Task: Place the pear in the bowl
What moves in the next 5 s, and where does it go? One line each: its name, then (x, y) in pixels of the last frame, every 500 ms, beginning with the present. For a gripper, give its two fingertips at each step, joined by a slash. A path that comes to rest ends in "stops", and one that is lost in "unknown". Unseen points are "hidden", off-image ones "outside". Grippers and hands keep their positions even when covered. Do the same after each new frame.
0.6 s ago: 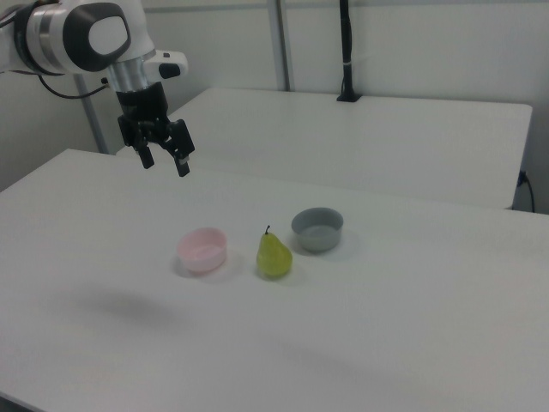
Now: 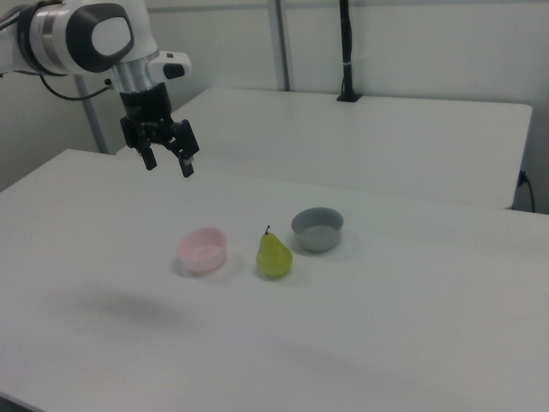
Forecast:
green pear: (274, 256) (274, 256) (274, 256) (274, 256) (274, 255) (253, 228) (226, 211) (195, 226) (200, 238) (203, 245) (203, 245)
gripper: (189, 174)/(156, 168) (246, 189)/(210, 184) (279, 225)/(244, 219) (290, 257)/(256, 251) (289, 262)/(260, 257) (288, 242)/(258, 237) (232, 213)/(203, 208) (210, 236)/(183, 231) (214, 241)/(188, 236) (215, 234)/(186, 227) (197, 195)/(167, 189)

